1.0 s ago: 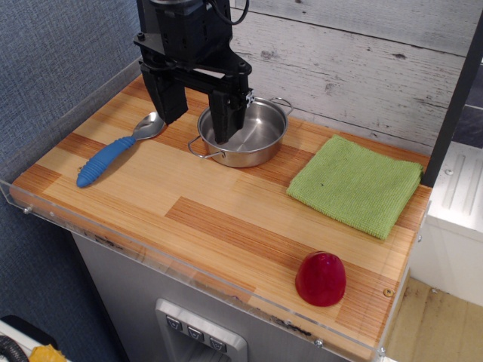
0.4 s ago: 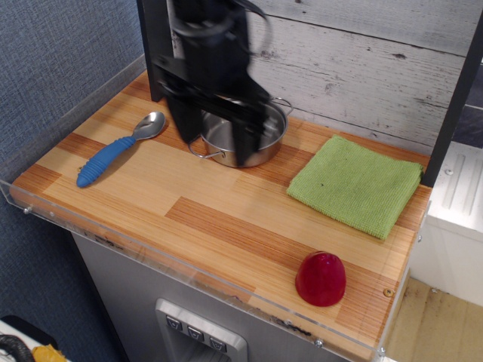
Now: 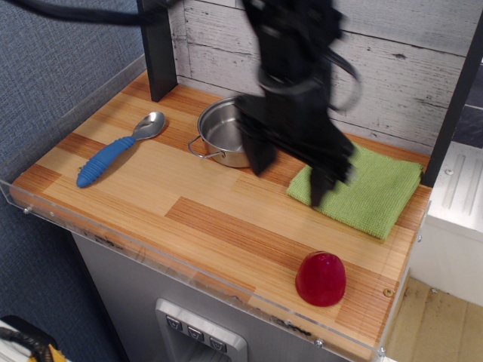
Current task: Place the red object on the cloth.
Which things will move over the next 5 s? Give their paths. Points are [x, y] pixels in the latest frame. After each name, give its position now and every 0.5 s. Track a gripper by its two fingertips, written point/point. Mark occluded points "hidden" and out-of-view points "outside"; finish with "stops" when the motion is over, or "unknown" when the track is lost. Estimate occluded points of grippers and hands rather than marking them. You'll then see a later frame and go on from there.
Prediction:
red dome-shaped object: [321, 279] [321, 279] [321, 279] [320, 276] [318, 263] [350, 194] [358, 186] [356, 169] [355, 183] stops
black robot gripper: [260, 172]/[316, 204] [291, 222]/[350, 257] [294, 251]/[352, 288] [294, 266]/[348, 302] [295, 253]/[342, 284] [326, 189]/[373, 213] [335, 182]/[378, 204] [335, 165]/[377, 186] [328, 167]/[377, 190] [313, 145]/[366, 169] [236, 130]/[293, 158]

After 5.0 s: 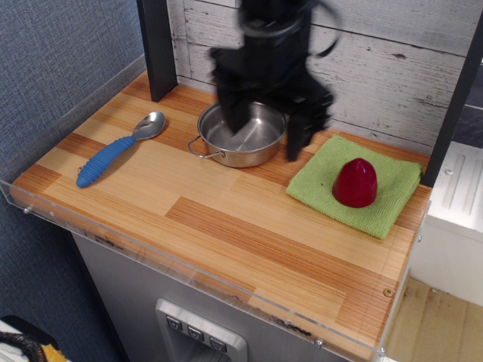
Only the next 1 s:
black robot gripper: [236, 130]/[293, 158] [212, 150]/[267, 175] [205, 161]/[257, 186]

